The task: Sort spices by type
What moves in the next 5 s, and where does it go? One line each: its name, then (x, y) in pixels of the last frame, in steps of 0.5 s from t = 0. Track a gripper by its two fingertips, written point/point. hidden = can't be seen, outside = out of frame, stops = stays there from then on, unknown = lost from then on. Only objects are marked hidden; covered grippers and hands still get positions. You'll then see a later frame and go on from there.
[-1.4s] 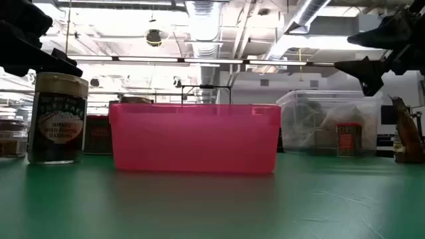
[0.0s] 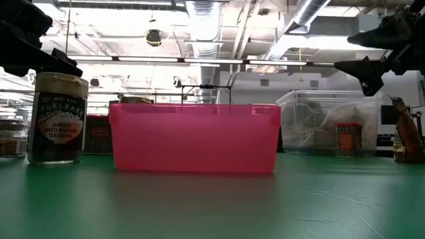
robot's left gripper: (77, 75)/(55, 67) (77, 75)/(55, 67) (86, 34)/(65, 23) (94, 24)/(78, 8) (97, 13)/outside (104, 20)/(96, 6) (108, 17)/(102, 5) (92, 39)/(75, 21) (88, 68)/(52, 45) (88, 92)/(48, 76) (82, 119)/(40, 119)
robot's right gripper: (346, 44)/(334, 68) (346, 44)/(334, 69) (347, 44)/(334, 68) (346, 44)/(334, 68) (346, 38)/(333, 62) (342, 40)/(331, 63) (329, 51)/(325, 67) (307, 51)/(307, 64) (293, 58)/(296, 69) (292, 64)/(295, 74) (292, 64)/(295, 74)

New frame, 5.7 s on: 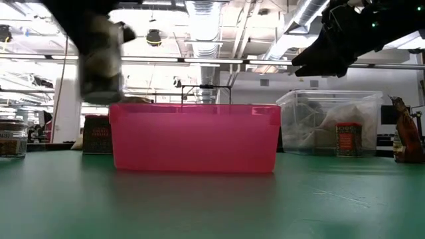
furikake jar with gold lid: (135, 126) (135, 126) (135, 126) (135, 126) (135, 126) (135, 126) (135, 126) (135, 126) (135, 126) (133, 118) (165, 84)
robot's left gripper: (115, 69)/(91, 55) (177, 76)/(174, 70) (199, 90)/(200, 88) (189, 112)/(192, 112) (190, 116)/(193, 115) (195, 75)/(194, 67) (163, 63)/(152, 57) (143, 94)/(130, 91) (141, 118)/(127, 116) (134, 117)/(122, 116) (168, 76)/(162, 70)
robot's right gripper: (291, 63)/(295, 74) (287, 57)/(292, 70) (288, 54)/(292, 68) (291, 50)/(294, 66) (291, 51)/(294, 66) (292, 52)/(294, 67) (296, 47)/(297, 63) (289, 50)/(294, 64) stops

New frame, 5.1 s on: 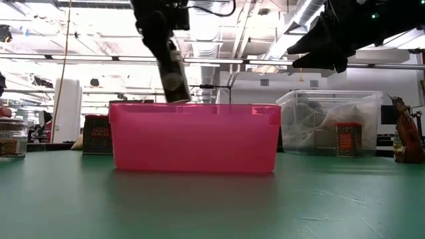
furikake jar with gold lid: (173, 76) (191, 94) hidden hidden hidden hidden hidden hidden hidden hidden hidden
robot's left gripper: (175, 77)/(172, 72) (189, 89)/(190, 87) (189, 101)/(191, 99) (185, 101)/(188, 102) (188, 98)/(191, 98) (211, 69)/(208, 64) (178, 51)/(171, 44) (177, 53)/(170, 47) (172, 49)/(164, 42) stops
robot's right gripper: (287, 51)/(292, 65) (287, 51)/(292, 64) (287, 51)/(292, 64) (287, 49)/(292, 63) (288, 47)/(292, 62) (306, 62)/(311, 71) (367, 46)/(357, 58) outside outside outside outside

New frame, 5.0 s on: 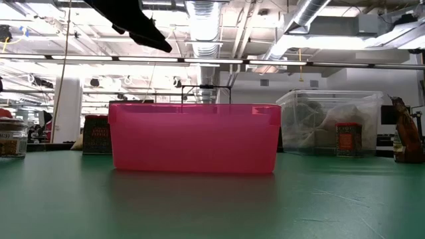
tall pale spice jar: hidden hidden (337, 86) (256, 89) (232, 92) hidden hidden hidden hidden hidden hidden
robot's left gripper: (170, 48)/(164, 41) (165, 58)/(157, 54) (172, 66)/(168, 62) (174, 67)/(167, 57) (169, 73)/(167, 66) (163, 69)/(160, 61) (161, 71)/(159, 63) (149, 76)/(146, 65) (135, 73)/(128, 60) (101, 76)/(78, 60) (5, 41)/outside
robot's right gripper: outside outside (321, 83)/(316, 93) (259, 87)/(250, 80) (230, 106)/(227, 101) (233, 122)/(231, 117) (233, 122)/(232, 116) (235, 88)/(239, 86) (235, 48)/(239, 58) (255, 65)/(265, 69) (250, 65)/(262, 68)

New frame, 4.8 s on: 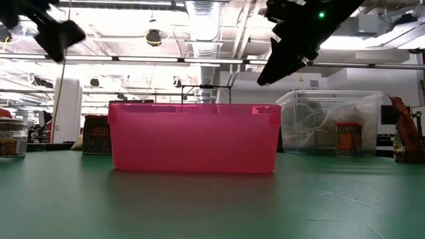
robot's left gripper: (57, 57)/(12, 28) outside (37, 99)/outside (39, 111)/outside (26, 136)/outside (20, 137)/outside (11, 137)/outside (19, 137)/(10, 137) (28, 137)/(6, 137) (42, 126)/(12, 126) (35, 122)/(1, 119)
robot's right gripper: (257, 81)/(267, 81) (246, 51)/(258, 58) (245, 53)/(257, 58) (246, 52)/(257, 57) (244, 48)/(256, 54) (244, 49)/(256, 55) (243, 44)/(255, 52) stops

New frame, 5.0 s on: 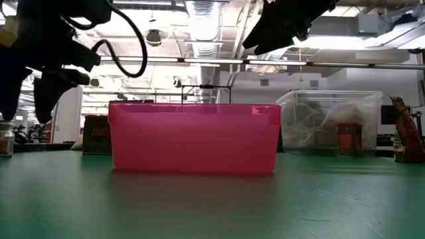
small glass spice jar: (2, 139) (2, 139) (49, 122) (97, 105) (144, 88) (200, 104) hidden hidden hidden hidden hidden
robot's left gripper: (35, 122)/(1, 119) (16, 136)/outside (3, 144)/outside (43, 121)/(19, 119) (148, 95)/(140, 93) (198, 103)/(195, 102) (197, 131)/(195, 131) (200, 114)/(198, 112) (172, 71)/(165, 65) (156, 56)/(146, 49) (160, 51)/(149, 45)
robot's right gripper: (244, 45)/(255, 53) (244, 45)/(255, 53) (244, 45)/(255, 53) (243, 45)/(255, 53) (252, 59)/(262, 62) (287, 54)/(295, 60) (293, 51)/(300, 59) (295, 49)/(301, 58) (295, 48)/(303, 59) (376, 57)/(379, 71) outside

